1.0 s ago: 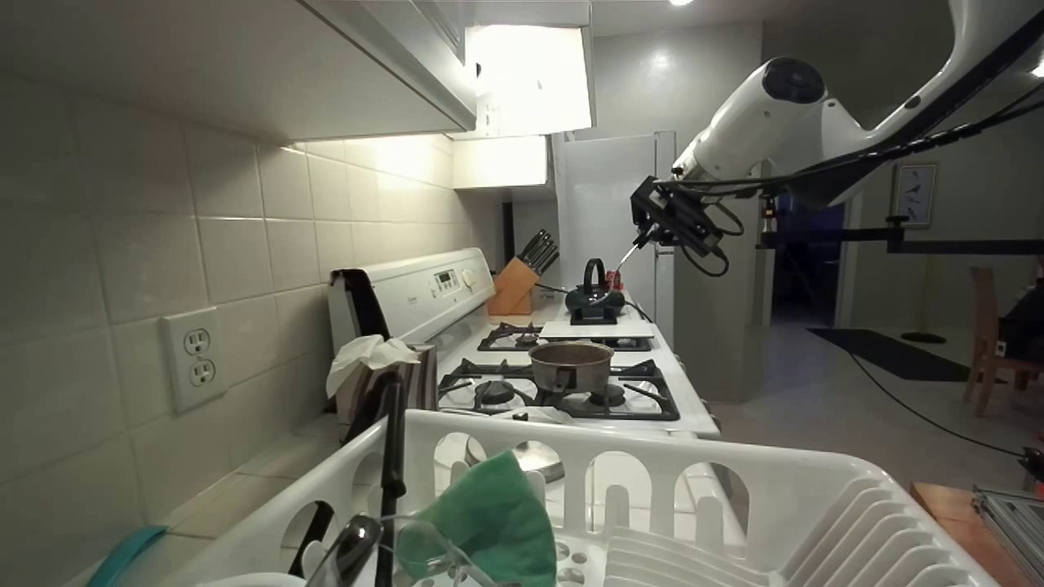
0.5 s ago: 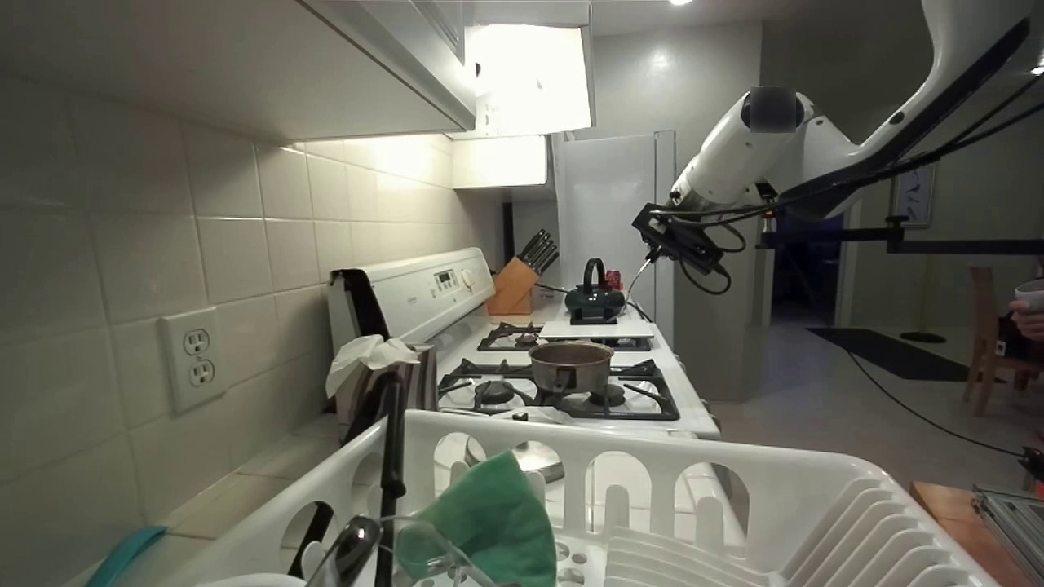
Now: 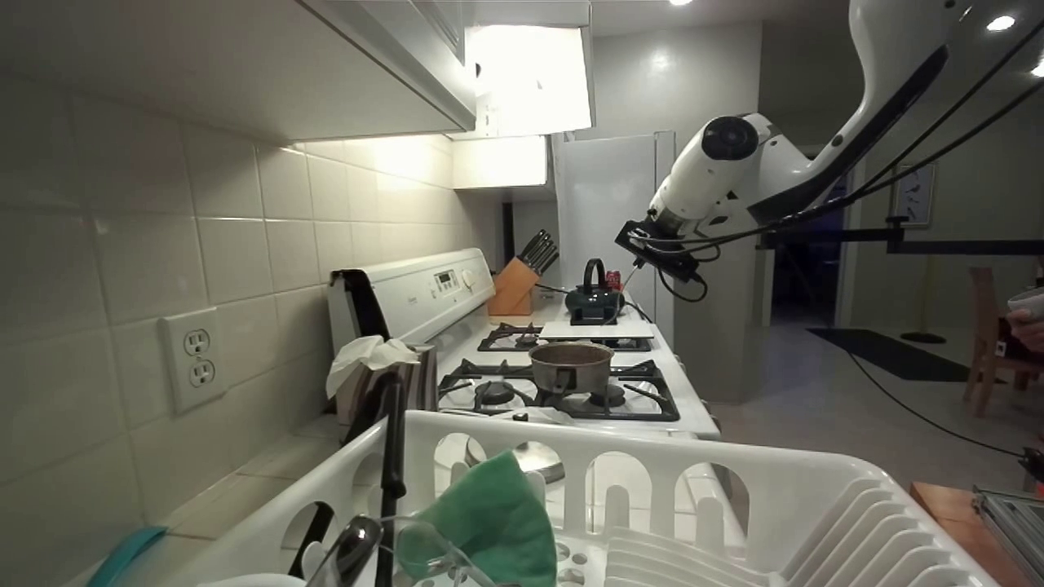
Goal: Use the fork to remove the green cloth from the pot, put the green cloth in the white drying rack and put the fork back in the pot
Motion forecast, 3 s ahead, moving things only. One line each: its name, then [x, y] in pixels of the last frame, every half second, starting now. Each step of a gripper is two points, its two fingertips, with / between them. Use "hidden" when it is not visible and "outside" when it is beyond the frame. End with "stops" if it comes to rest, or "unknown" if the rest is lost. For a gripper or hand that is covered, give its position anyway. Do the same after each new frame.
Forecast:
silver metal fork: [626, 282] [611, 295] [597, 313] [585, 336] [581, 346] [578, 352] [576, 358]
gripper: [639, 264]/[637, 263] [610, 268]/[608, 267] [612, 293]/[610, 292] [597, 315]/[595, 313] [594, 332]/[592, 330] [605, 343]/[587, 330] [638, 323]/[599, 305]

